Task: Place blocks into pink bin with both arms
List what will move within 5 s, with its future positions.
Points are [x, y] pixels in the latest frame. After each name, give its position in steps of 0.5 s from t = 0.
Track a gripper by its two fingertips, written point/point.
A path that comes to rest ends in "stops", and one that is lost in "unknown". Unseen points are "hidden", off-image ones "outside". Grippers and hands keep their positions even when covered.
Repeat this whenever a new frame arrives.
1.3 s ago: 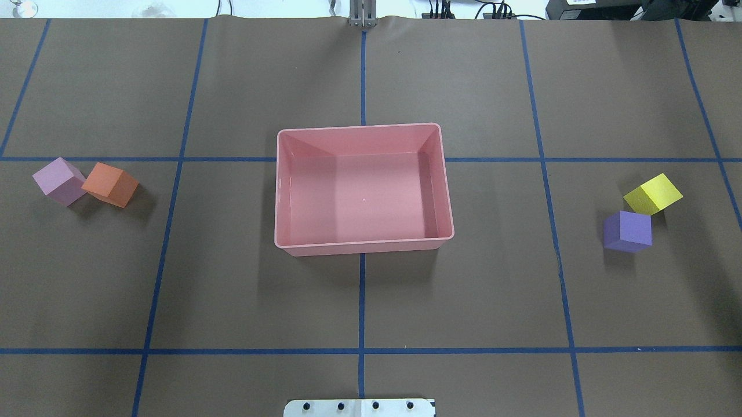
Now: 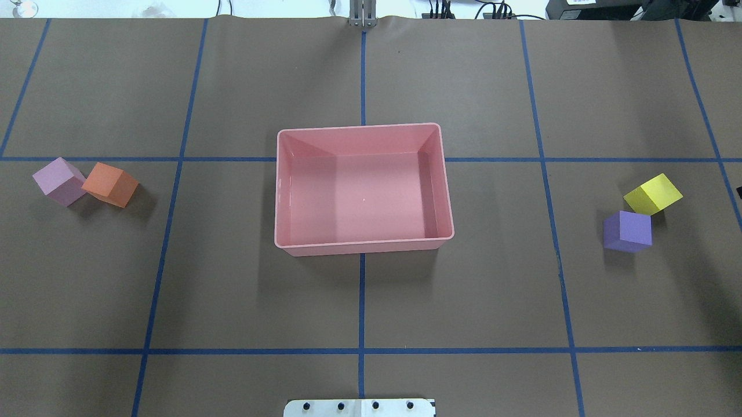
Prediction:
purple block: [627, 232] [627, 232] [627, 232] [627, 232] [627, 232] [596, 215] [499, 207] [393, 200] [385, 210] [378, 221] [380, 224]
robot's left gripper: outside outside outside outside outside outside outside outside outside/[30, 157] [23, 176]/[68, 160] [32, 179]/[75, 163]
robot's right gripper: outside [654, 206]/[695, 210] [622, 222]/[664, 229] [617, 226]/[660, 232] [612, 226]/[652, 233] [592, 214]/[619, 220] [464, 175]/[493, 187] [382, 190]/[410, 201] [378, 209]/[405, 218] [373, 207]/[411, 219] [376, 187]/[421, 203]

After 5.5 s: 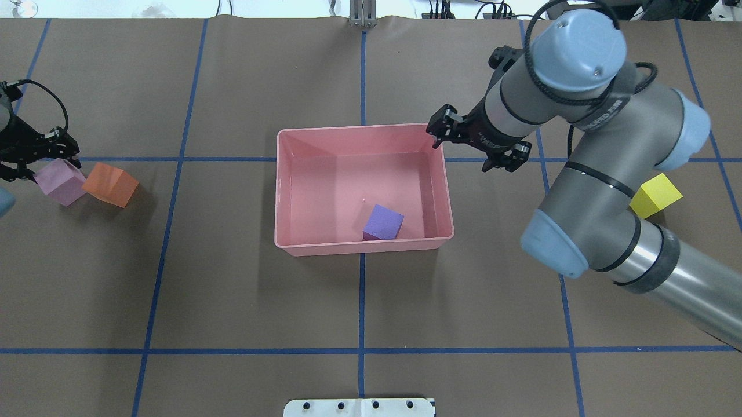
light pink block: [61, 182] [74, 168] [116, 120] [223, 139] [293, 160] [325, 182] [332, 189] [332, 194] stops
orange block: [110, 185] [113, 184] [129, 180] hidden hidden [129, 180] stops
robot's left gripper: [42, 182]/[79, 166] [58, 173]/[85, 160] [97, 112]/[128, 95] [221, 126]/[247, 111] [277, 168]/[303, 155] [308, 183]/[332, 171] [313, 188]/[335, 176] [313, 193]/[336, 182] [308, 196]/[342, 180] [307, 196]/[344, 178] [307, 182]/[344, 163]
robot's right gripper: [439, 146]/[484, 167] [513, 138]/[559, 152] [593, 149]/[641, 150] [634, 149]/[682, 143] [638, 159]/[682, 149] [624, 174]/[664, 163] [620, 184]/[657, 171] [632, 192]/[667, 174] [636, 189]/[670, 170] [647, 195]/[682, 176] [648, 203]/[683, 187]

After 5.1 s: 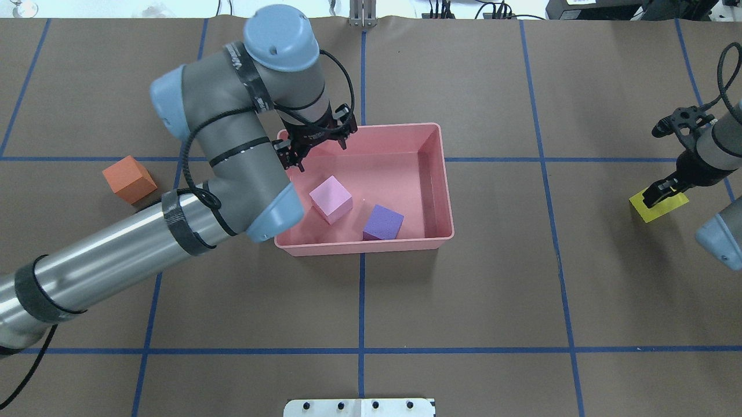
yellow block: [659, 200] [603, 165] [506, 148] [436, 175] [403, 184] [407, 175] [411, 166] [412, 164] [412, 164] [412, 164] hidden
orange block: [129, 180] [129, 180] [129, 180] [129, 180] [129, 180] [129, 180] [130, 180] [168, 156] [266, 118] [380, 145] [422, 176]
robot's left gripper: [302, 169]/[340, 148] [201, 155]/[248, 141] [88, 180]/[139, 175] [67, 195]/[116, 189] [95, 185]/[141, 174] [106, 181]/[151, 169] [110, 183]/[151, 171] [149, 174]/[176, 161] [249, 128]/[278, 107] [364, 158]/[391, 137] [406, 185]/[430, 167]
robot's right gripper: [648, 203]/[679, 189] [599, 168]/[623, 162] [469, 141]/[499, 142] [397, 179]/[427, 180] [385, 187]/[415, 188] [378, 182]/[424, 183] [404, 155]/[453, 160] [468, 142]/[518, 147] [521, 156]/[570, 156] [565, 159]/[614, 154] [579, 156]/[628, 151]

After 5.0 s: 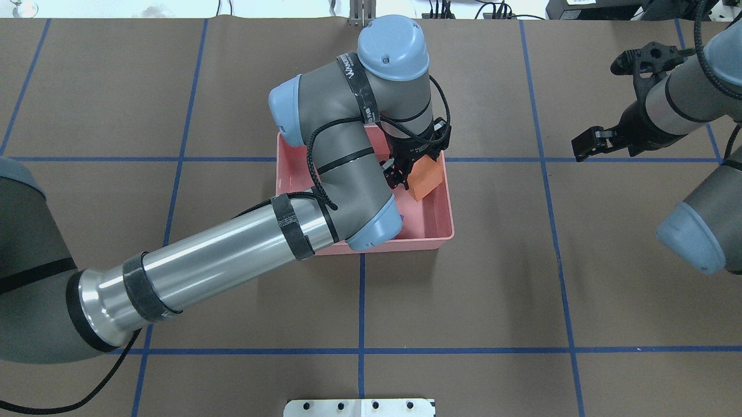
orange block: [422, 176] [423, 188] [423, 200] [416, 203] stops
robot's left gripper: [405, 185]/[430, 167] [410, 199]/[434, 182] [410, 208]/[436, 191] [404, 201]/[441, 176] [315, 170]/[358, 142] [110, 158]/[164, 146] outside outside outside outside outside
robot's right gripper: [579, 156]/[628, 151] [581, 155]/[630, 149] [584, 152]/[633, 147] [584, 149]/[633, 144] [608, 134]/[657, 128] [672, 119]/[719, 112] [710, 131]/outside [730, 143]/outside outside outside outside

